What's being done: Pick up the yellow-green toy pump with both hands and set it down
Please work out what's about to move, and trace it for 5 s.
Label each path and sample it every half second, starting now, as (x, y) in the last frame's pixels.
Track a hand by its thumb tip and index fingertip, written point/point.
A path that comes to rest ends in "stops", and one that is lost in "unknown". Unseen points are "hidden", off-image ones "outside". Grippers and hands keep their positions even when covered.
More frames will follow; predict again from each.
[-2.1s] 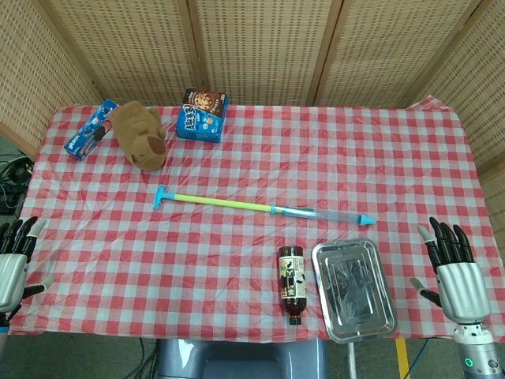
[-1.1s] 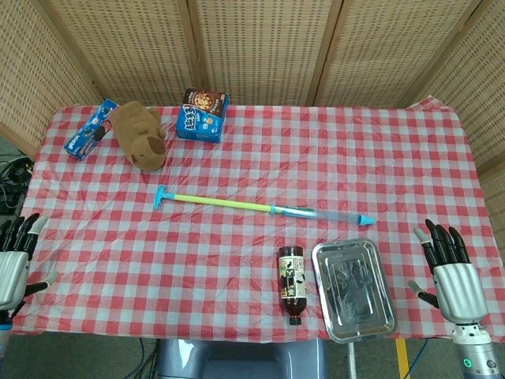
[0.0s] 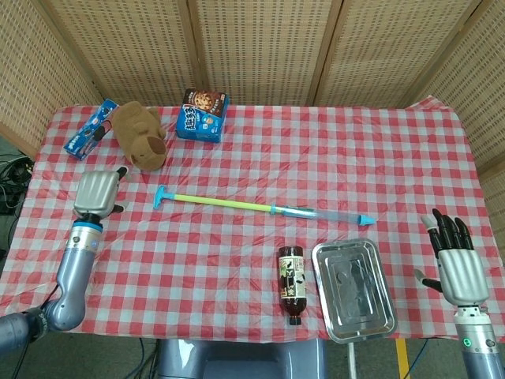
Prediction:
yellow-green toy pump: (264, 208) (264, 208) (264, 208) (264, 208) (264, 208) (264, 208) (265, 210) (266, 212) (267, 201) (260, 212) (255, 218)
left robot hand: (128, 202)/(130, 177) (152, 195)/(153, 171) (166, 197)/(168, 176) (176, 198)/(178, 183) (179, 200)/(182, 186) (181, 201)/(183, 188) (182, 202)/(184, 189) (179, 199)/(181, 187) (170, 193)/(173, 183) (160, 193)/(163, 183) (155, 192)/(157, 182)
right robot hand: (415, 270)/(423, 216) (411, 270)/(418, 216) (413, 269)/(421, 215) (416, 268)/(425, 214) (415, 267)/(426, 214) (415, 267)/(426, 214) (415, 268)/(425, 214) (413, 269)/(423, 214) (412, 262)/(421, 209) (400, 247)/(406, 205) (385, 243)/(387, 210)

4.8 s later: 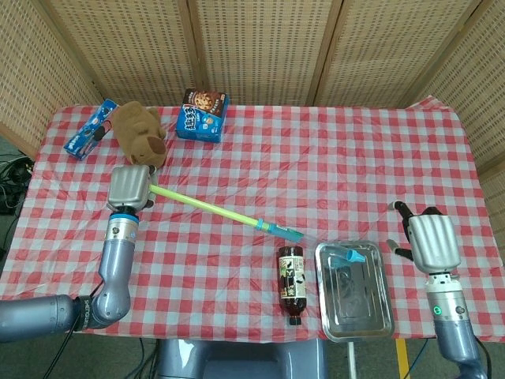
yellow-green toy pump: (252, 222) (258, 213) (262, 211) stops
left robot hand: (153, 193)/(156, 183) (157, 191)/(159, 181) (161, 191)/(162, 183) (166, 194)/(167, 185) (167, 196)/(169, 188) (164, 198)/(166, 189) (161, 199)/(162, 191) (161, 200)/(163, 192) (174, 204)/(175, 196) (189, 206)/(190, 198) (206, 207)/(208, 199)
right robot hand: (388, 241)/(390, 208) (381, 245)/(383, 214) (371, 250)/(373, 220) (366, 250)/(369, 223) (369, 247)/(374, 227) (372, 243)/(377, 230) (370, 241)/(375, 227) (366, 238)/(370, 225) (355, 235)/(356, 222) (345, 233)/(344, 221) (334, 231)/(332, 218)

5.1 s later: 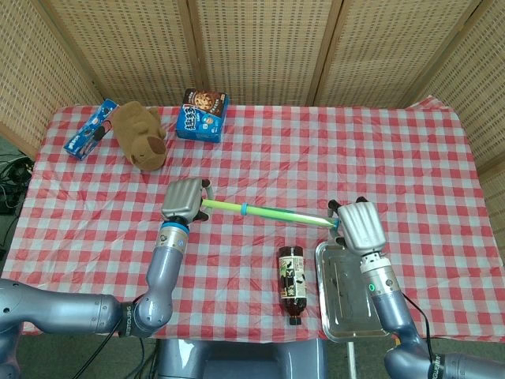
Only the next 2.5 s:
yellow-green toy pump: (266, 212) (267, 216) (268, 216) (272, 215) (287, 205) (287, 205)
left robot hand: (210, 207)/(211, 199) (219, 210)/(221, 201) (219, 211)/(221, 202) (215, 211)/(218, 198) (200, 213)/(205, 181) (178, 232)/(178, 171)
right robot hand: (331, 231)/(330, 217) (324, 233)/(321, 220) (324, 234)/(320, 215) (328, 237)/(322, 201) (339, 242)/(335, 188) (355, 254)/(357, 200)

